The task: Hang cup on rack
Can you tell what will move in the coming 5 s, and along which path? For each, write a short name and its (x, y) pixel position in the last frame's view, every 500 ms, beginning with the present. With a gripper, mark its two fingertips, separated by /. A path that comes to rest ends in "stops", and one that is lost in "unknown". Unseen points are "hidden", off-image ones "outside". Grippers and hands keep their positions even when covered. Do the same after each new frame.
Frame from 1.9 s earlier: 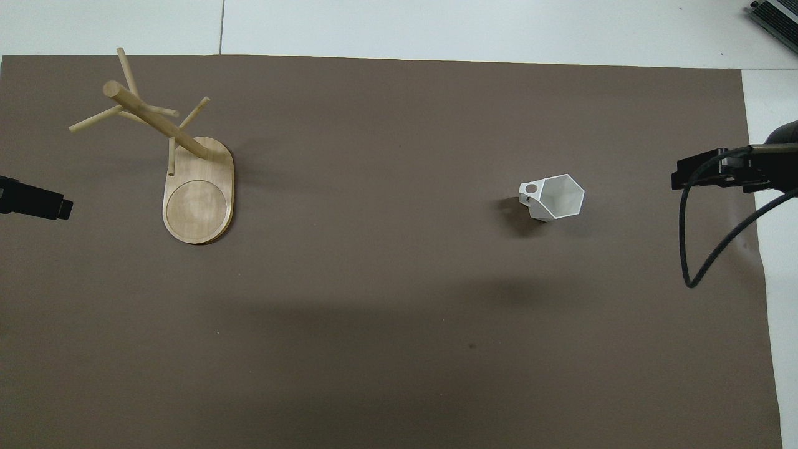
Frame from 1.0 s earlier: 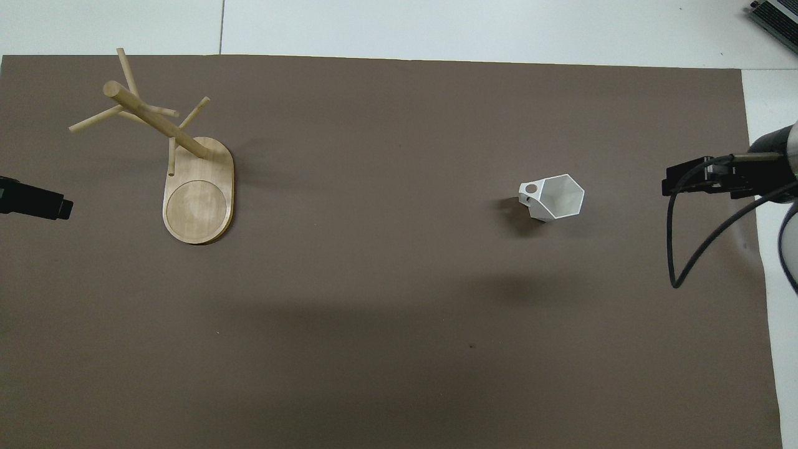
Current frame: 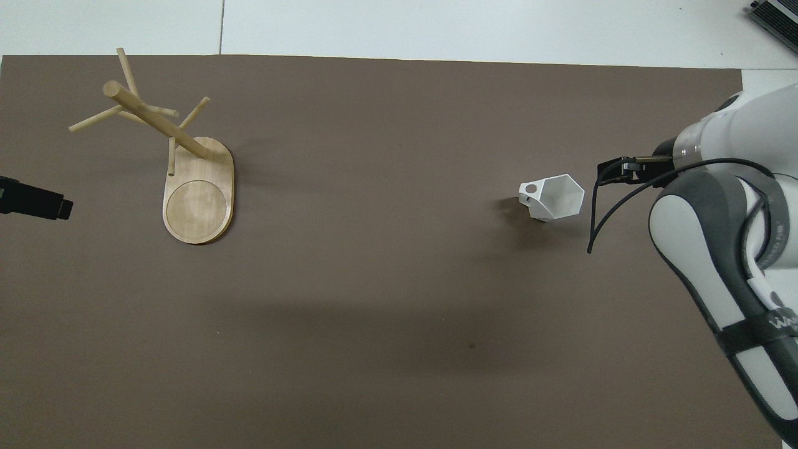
white hexagonal cup: (552, 197) (552, 197) (552, 197) (552, 197) (552, 197) (552, 197) (548, 195) (542, 173) (517, 153) (463, 151) (363, 159)
robot's left gripper: (61, 209)/outside (61, 209)/outside (61, 209)/outside (61, 209)/outside (61, 209)/outside (61, 209)/outside (61, 209)/outside (61, 212)/outside (54, 223)/outside (79, 208)/(9, 216) (120, 171)/(70, 217)
robot's right gripper: (646, 181)/(596, 179) (620, 197)/(572, 194) (616, 204)/(570, 196) (609, 209)/(565, 199) (598, 209)/(567, 202) (582, 208)/(569, 205) (569, 206)/(568, 206) (571, 181)/(569, 181) (540, 159)/(538, 158) (468, 164)/(466, 163) (396, 170)/(394, 170)

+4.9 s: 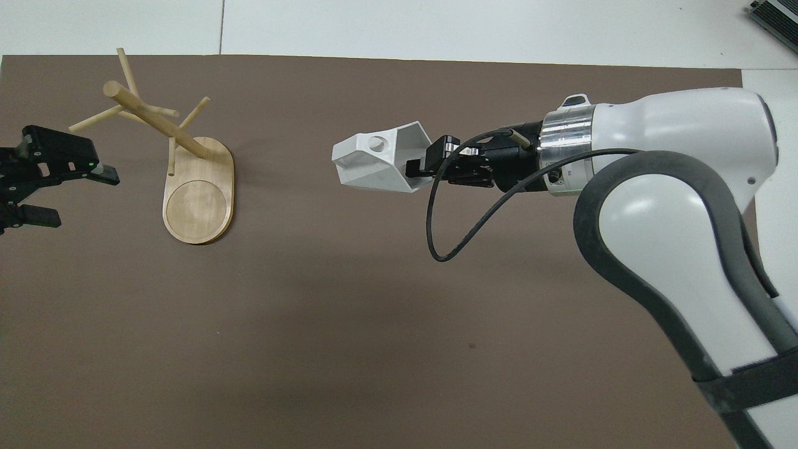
white hexagonal cup: (385, 157) (296, 165) (260, 180) (233, 192) (225, 196) (224, 196) (224, 196) (222, 198) (220, 198) (224, 194) (221, 175)
robot's left gripper: (109, 179)/(52, 216) (151, 152)/(118, 216) (175, 124)/(165, 200) (178, 129)/(178, 202) (179, 142)/(178, 213) (195, 169)/(190, 239) (201, 171)/(196, 242) (203, 170)/(198, 242) (203, 175)/(201, 228) (203, 175)/(201, 227) (196, 164)/(199, 215)
robot's right gripper: (411, 171)/(410, 170) (328, 179)/(327, 178) (274, 199)/(272, 198) (262, 204)/(260, 203) (259, 208)/(257, 207) (259, 206)/(257, 206) (259, 206)/(257, 206) (259, 206)/(257, 206) (258, 209)/(256, 209) (269, 207)/(249, 200) (293, 205)/(243, 185)

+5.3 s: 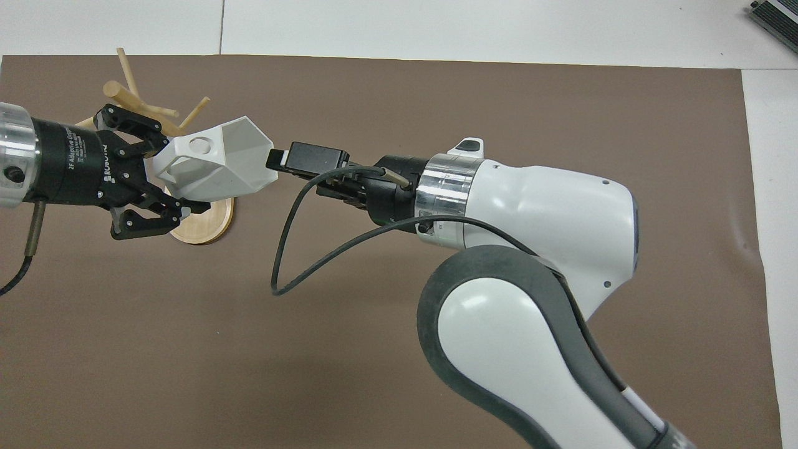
white hexagonal cup: (217, 160) (185, 140) (201, 138) (211, 129) (215, 118) (200, 113) (190, 116) (181, 121) stops
robot's left gripper: (193, 158)/(203, 204) (162, 152)/(182, 187) (173, 159)/(198, 183) (202, 151)/(230, 167) (196, 143)/(227, 152) (190, 144)/(220, 149) (183, 147)/(214, 151) (175, 155)/(205, 158) (162, 157)/(195, 160) (134, 164)/(177, 183) (147, 176)/(165, 229)
robot's right gripper: (318, 185)/(272, 161) (384, 168)/(340, 150) (474, 177)/(425, 174) (540, 189)/(487, 187) (583, 186)/(528, 187) (613, 200)/(553, 200) (643, 206)/(579, 203) (657, 206)/(592, 202) (674, 207)/(611, 197) stops

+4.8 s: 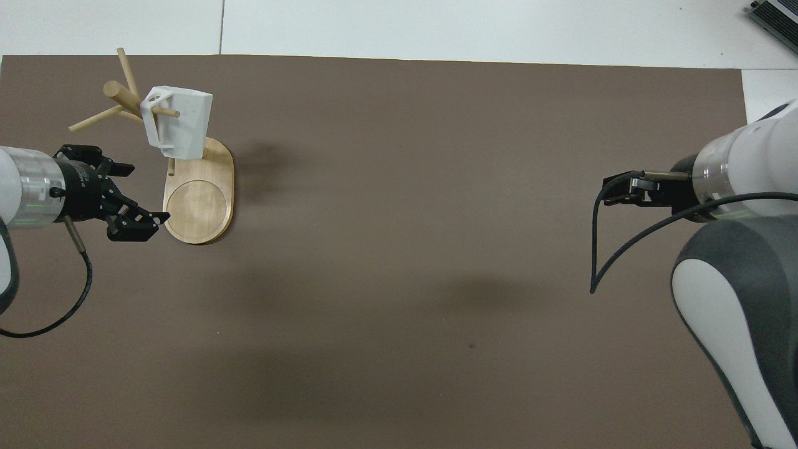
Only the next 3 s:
robot's left gripper: (128, 170)/(163, 212) (172, 186)/(159, 243) (152, 190)/(104, 228) (117, 187)/(49, 194) (89, 194)/(15, 187) (68, 200)/outside (69, 202)/outside

